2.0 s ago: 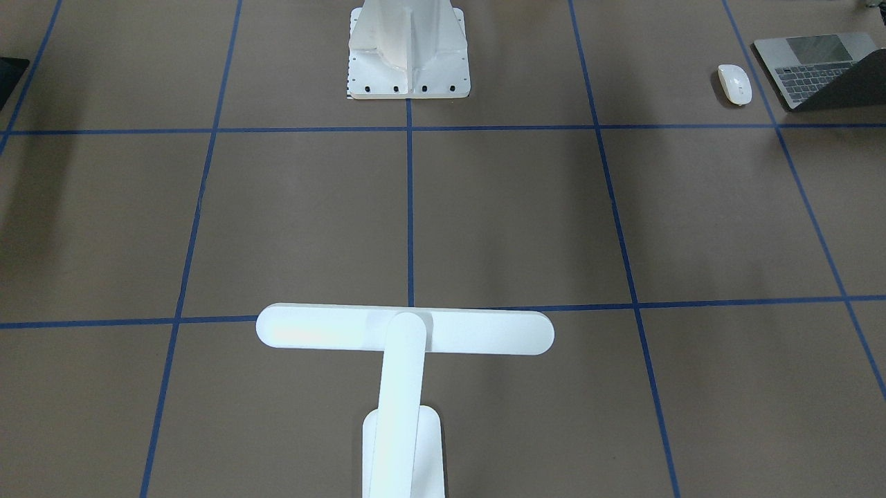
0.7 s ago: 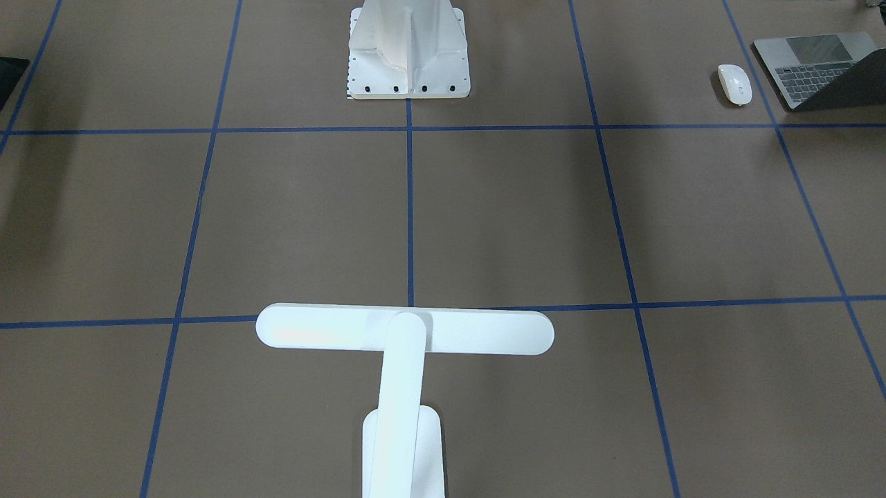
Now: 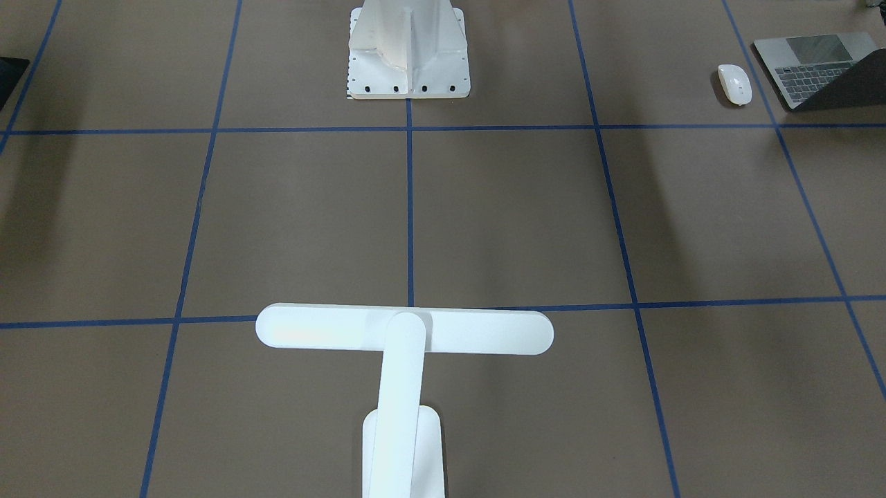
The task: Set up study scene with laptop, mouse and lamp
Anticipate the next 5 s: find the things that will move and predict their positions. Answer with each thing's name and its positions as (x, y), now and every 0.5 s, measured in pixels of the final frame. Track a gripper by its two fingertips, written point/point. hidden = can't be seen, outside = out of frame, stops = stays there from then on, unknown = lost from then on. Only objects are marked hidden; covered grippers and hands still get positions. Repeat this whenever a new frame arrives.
grey laptop: (835, 72) (835, 72) (835, 72) (835, 72) (836, 72) (840, 69) (850, 89) (860, 115) (866, 137) (851, 161) (801, 199)

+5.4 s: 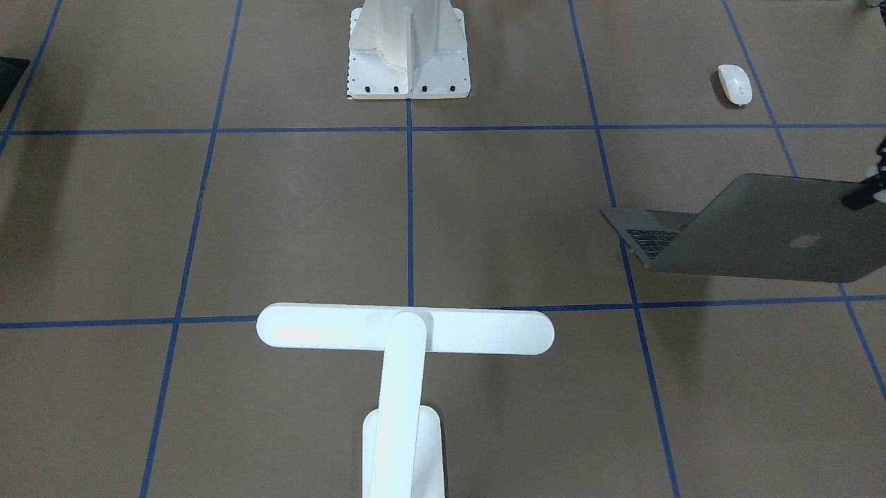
grey laptop: (759, 231) (654, 236) (558, 242) (540, 250) (523, 259) (512, 265) (510, 265) stops
robot's left gripper: (837, 201)/(838, 205) (669, 207)/(670, 211) (554, 224)/(555, 228) (523, 258)/(524, 261) (515, 288)/(515, 291) (515, 295)/(515, 298) (516, 295)/(516, 298) (514, 281)/(517, 307) (534, 236)/(537, 295) (656, 202)/(648, 245) (805, 191)/(776, 210)

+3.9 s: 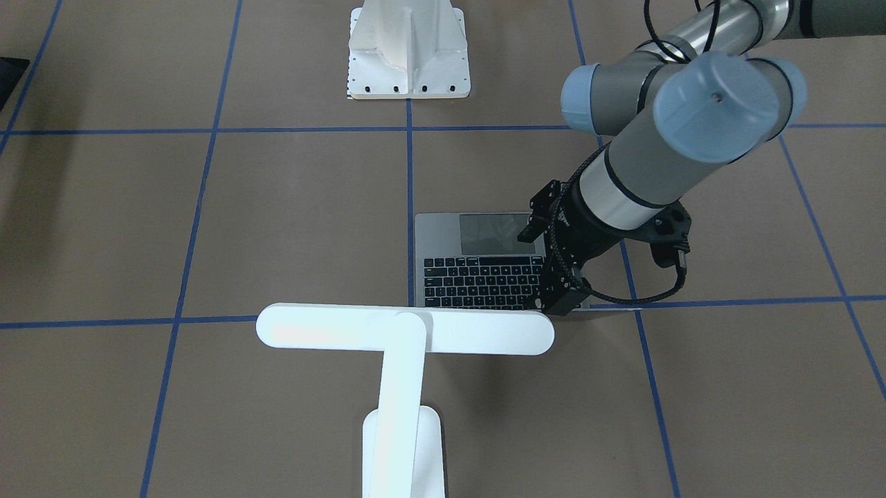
robot's left gripper: (526, 242)/(531, 302) (636, 204)/(630, 250) (787, 192)/(761, 214) outside/(849, 176) outside/(871, 154) outside/(872, 153) outside/(872, 153) outside/(871, 150) outside/(870, 148) stops

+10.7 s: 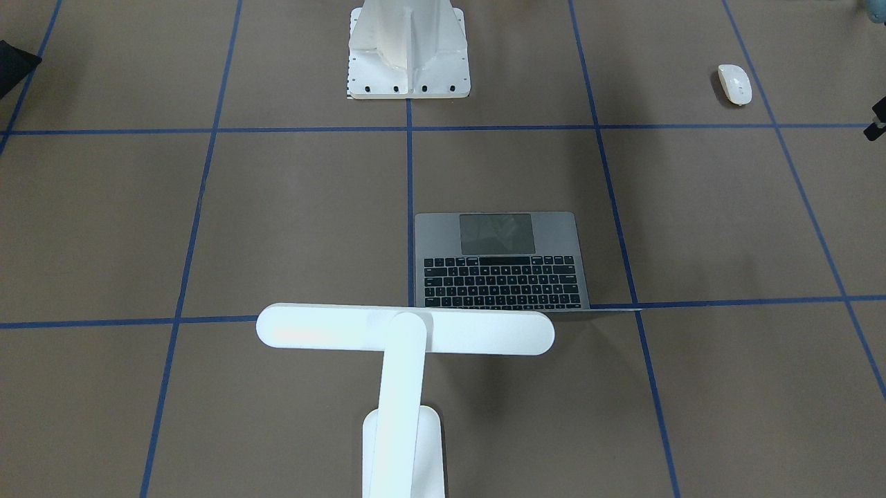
black mouse pad: (8, 66) (8, 66) (8, 66) (8, 66) (8, 66) (9, 66) (9, 65) (10, 65) (12, 70) (9, 110) (7, 150)

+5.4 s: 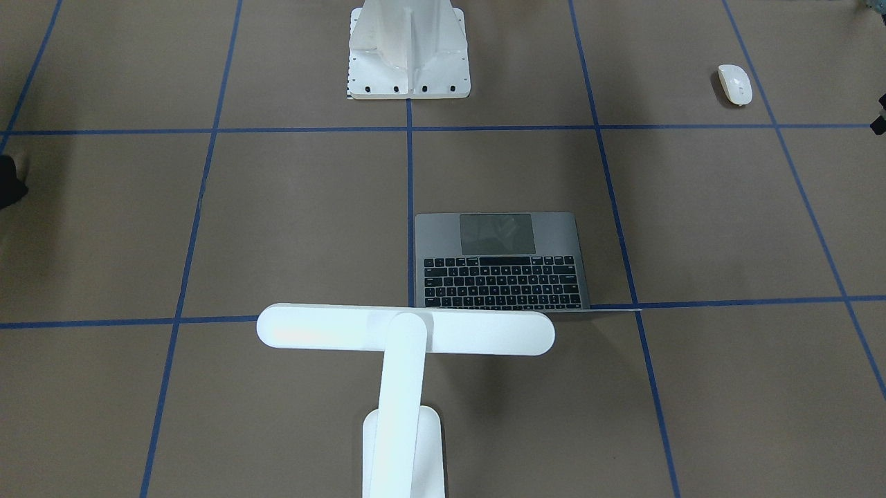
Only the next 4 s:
black mouse pad: (4, 184) (50, 231) (102, 269) (206, 239) (255, 251) (284, 274) (306, 273) (328, 272) (341, 271)
robot's right gripper: outside outside (63, 226)/(63, 226) (193, 197)/(193, 197) (267, 202)/(267, 202) (270, 272)/(270, 272) (302, 290)/(302, 290) (352, 284)/(352, 284) (372, 274)/(372, 274)

